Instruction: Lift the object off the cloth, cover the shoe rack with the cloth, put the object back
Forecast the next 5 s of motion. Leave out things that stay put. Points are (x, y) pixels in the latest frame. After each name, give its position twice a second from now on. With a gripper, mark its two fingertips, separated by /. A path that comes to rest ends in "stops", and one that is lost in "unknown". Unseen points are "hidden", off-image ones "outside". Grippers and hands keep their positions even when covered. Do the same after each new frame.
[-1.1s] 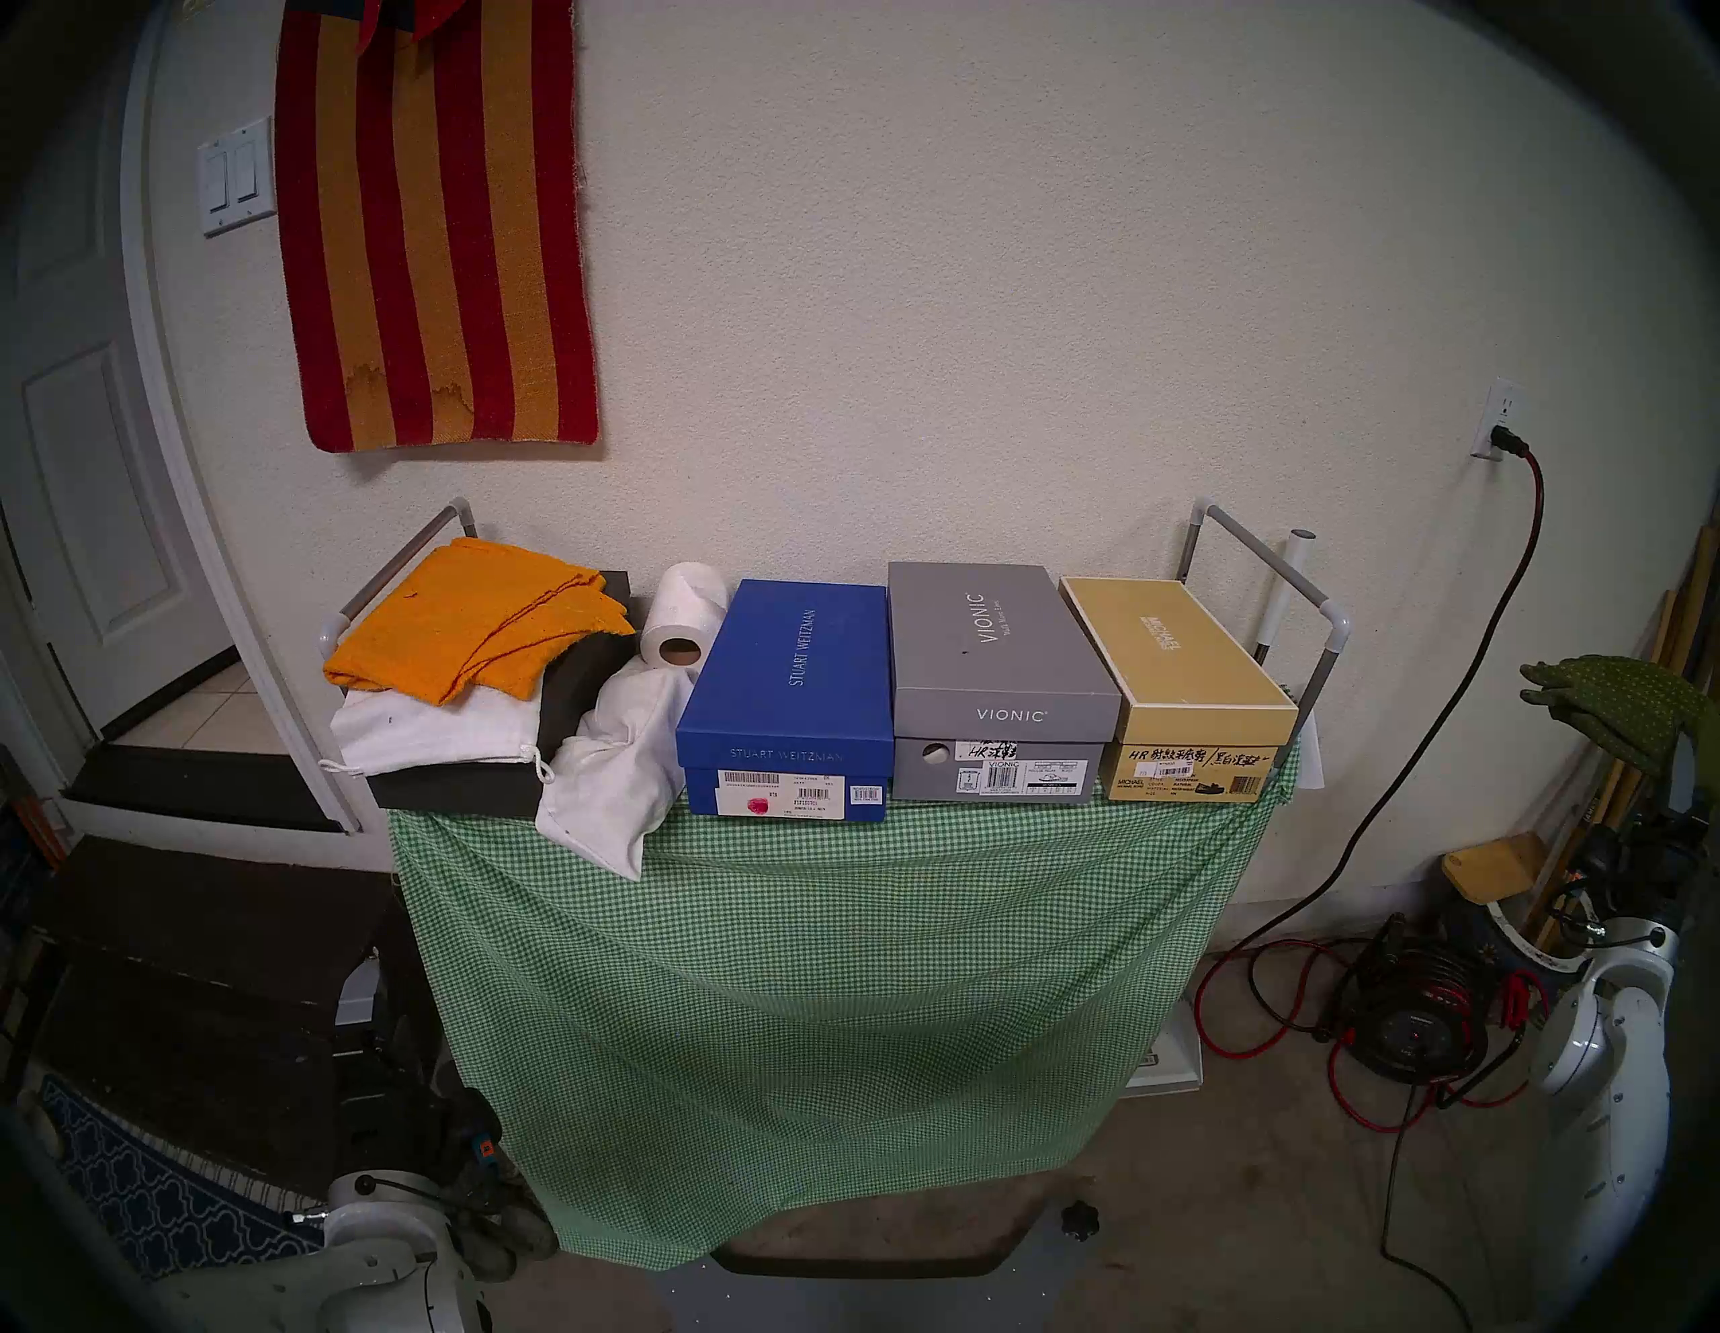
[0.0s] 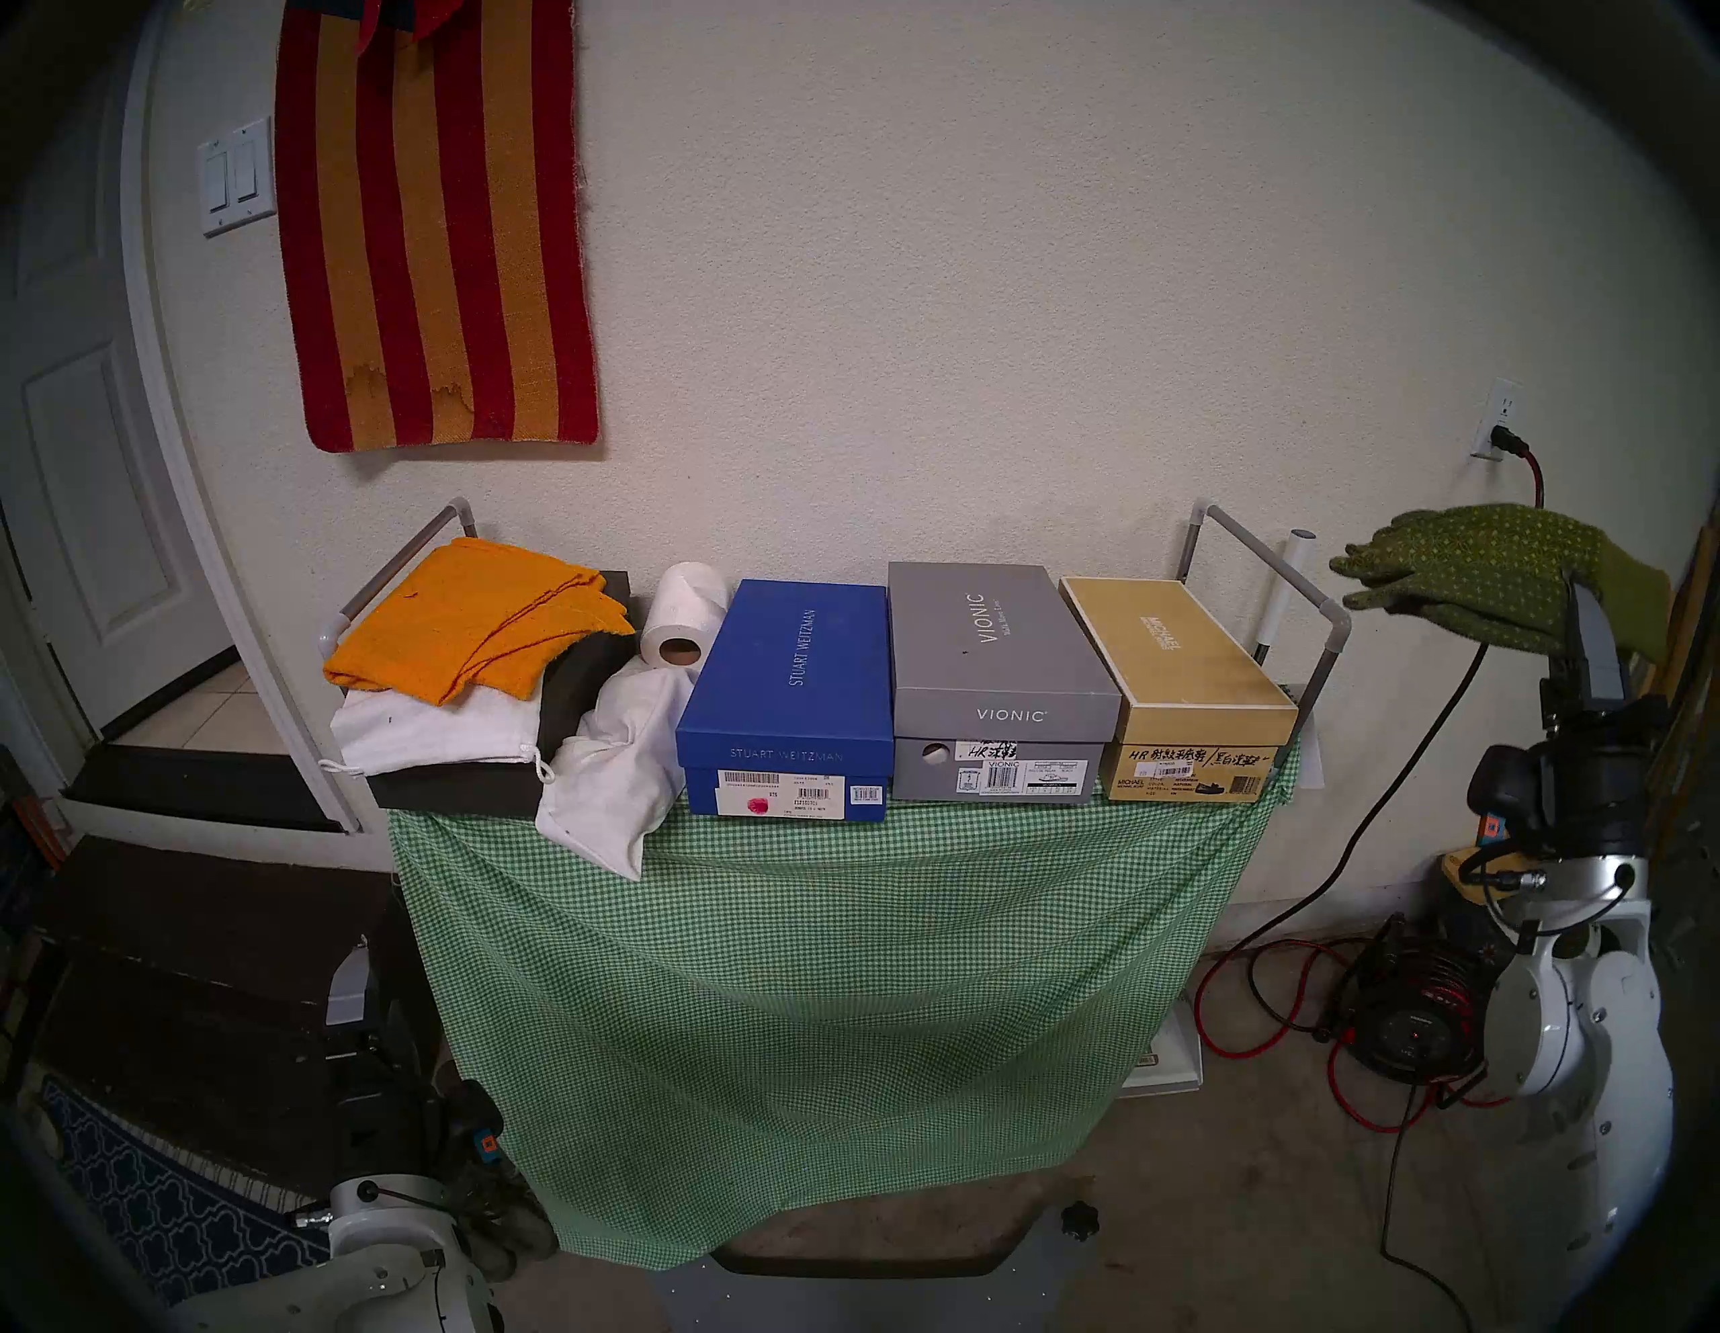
green gardening gloves: (1505, 578) (1444, 452) (1365, 376) (1260, 415) (1177, 476) (1142, 509) (1118, 535) (1088, 539) (1062, 559) (1105, 570) (1148, 580)
robot's right gripper: (1578, 588)/(1576, 590) (1545, 403)/(1545, 405) (1458, 353)/(1455, 358) (1338, 363)/(1337, 369) (1242, 436)/(1242, 442) (1224, 474)/(1223, 480) (1179, 504)/(1179, 509) (1164, 494)/(1164, 499) (1115, 532)/(1114, 536) (1098, 517)/(1098, 521) (1172, 446)/(1170, 532)

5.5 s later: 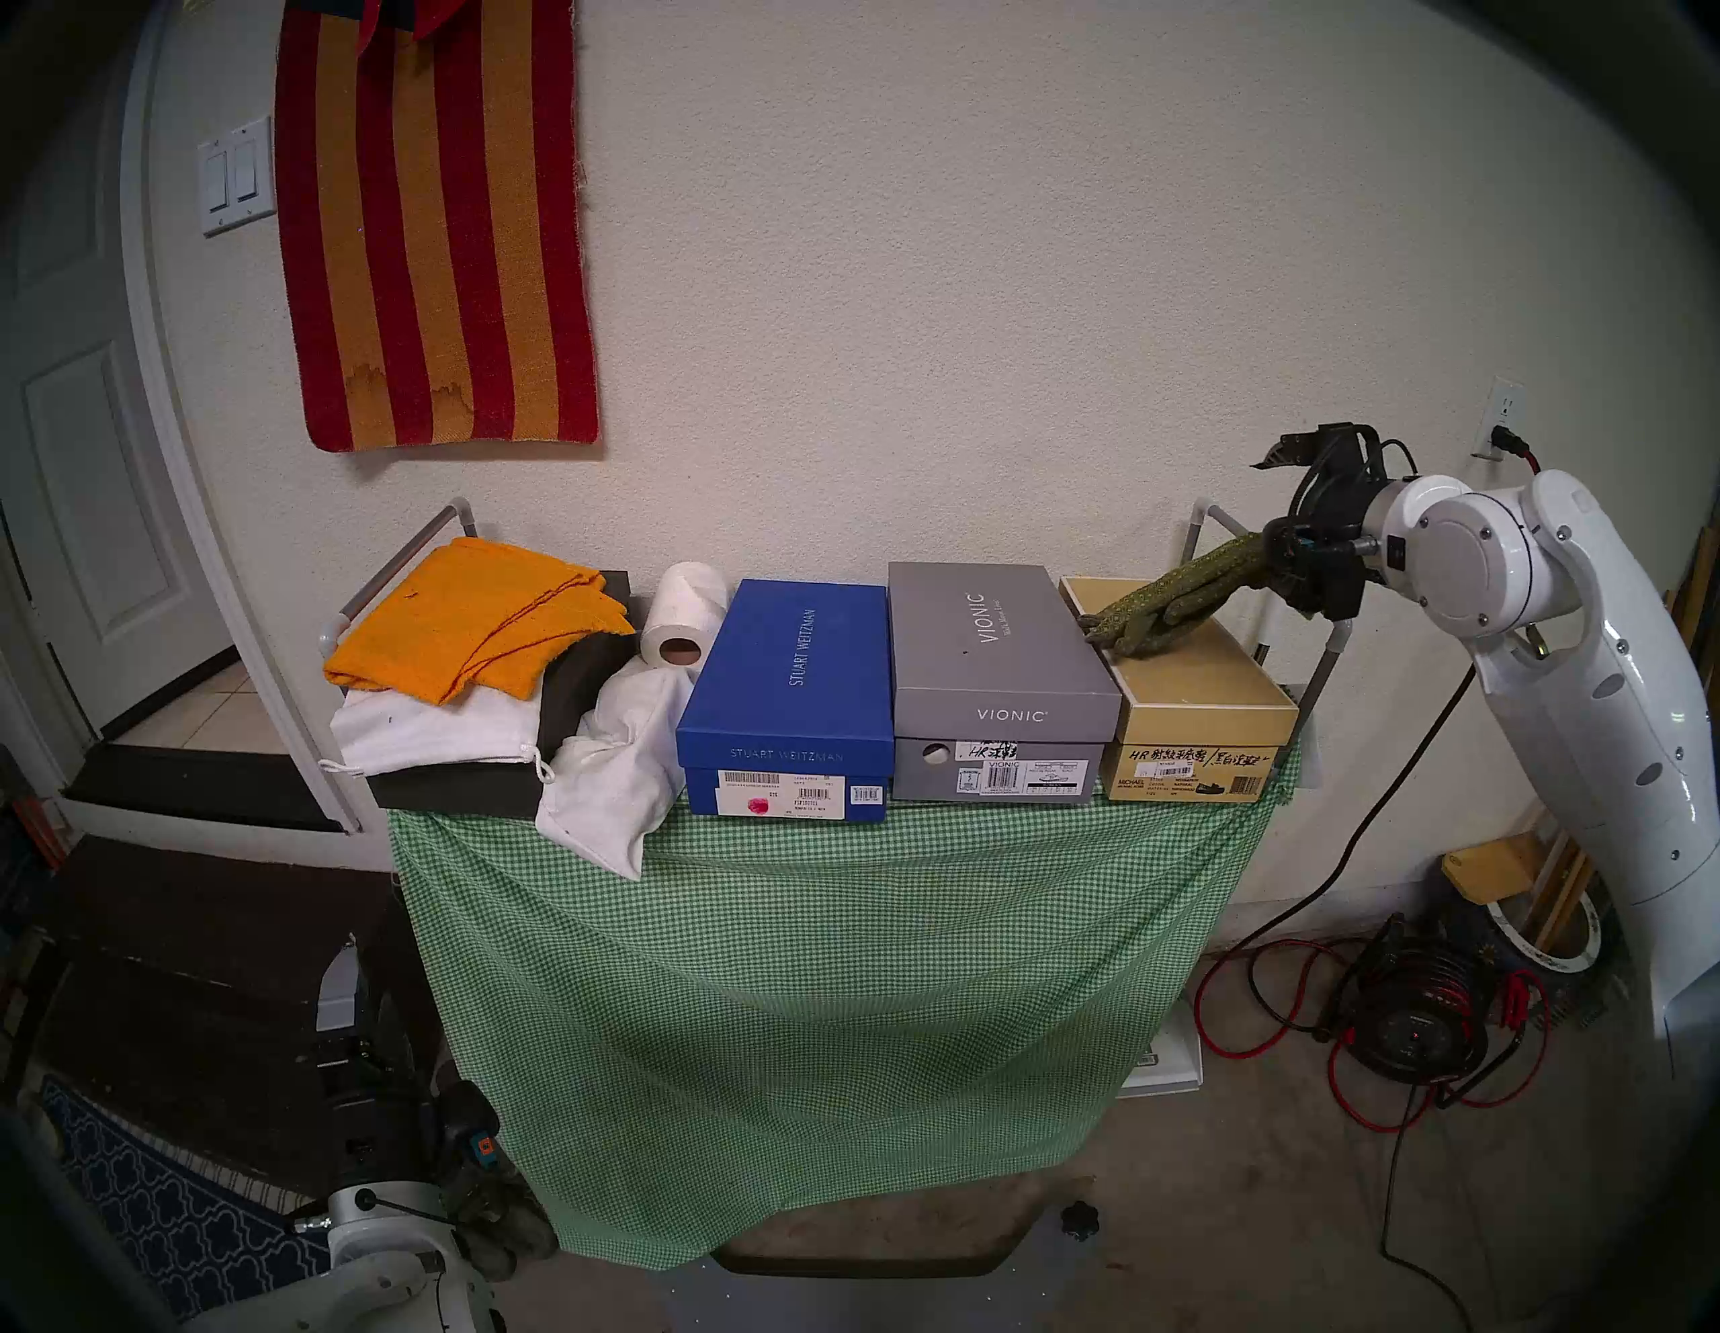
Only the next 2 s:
green gardening gloves: (1191, 591) (1206, 609) stops
robot's right gripper: (1269, 464)/(1269, 554) (1223, 587)/(1254, 671) (1342, 572)/(1381, 654) (1527, 494)/(1544, 581) outside

